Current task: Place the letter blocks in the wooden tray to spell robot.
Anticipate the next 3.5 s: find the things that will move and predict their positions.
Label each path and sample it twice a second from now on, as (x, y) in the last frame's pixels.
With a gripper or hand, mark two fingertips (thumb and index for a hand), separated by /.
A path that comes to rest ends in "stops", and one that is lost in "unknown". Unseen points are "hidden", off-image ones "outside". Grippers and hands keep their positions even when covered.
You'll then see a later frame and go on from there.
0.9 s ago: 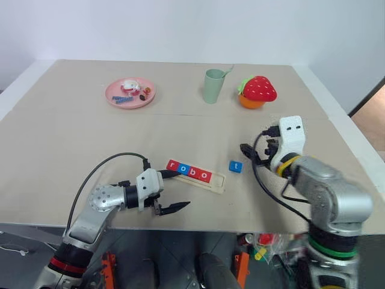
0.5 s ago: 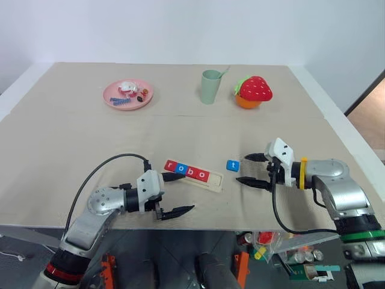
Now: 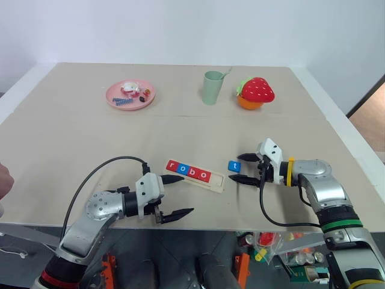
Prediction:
blue letter t block: (235, 166) (235, 166) (233, 167) (223, 168) (220, 177) (218, 179) stops
left gripper: (185, 178)/(194, 208) (183, 177)/(194, 206) (184, 177)/(195, 206) (184, 176)/(195, 205) (183, 175)/(195, 203) (182, 176)/(194, 204) (179, 175)/(192, 202) (169, 169)/(185, 193)
right gripper: (237, 157)/(228, 176) (236, 158)/(227, 172) (236, 163)/(228, 171) (226, 163)/(219, 172) (222, 171)/(216, 182) (220, 173)/(215, 185) (223, 169)/(216, 185) (240, 157)/(226, 172)
human hand on the left: (13, 181)/(7, 170) (9, 198)/(5, 186) outside outside outside outside outside outside

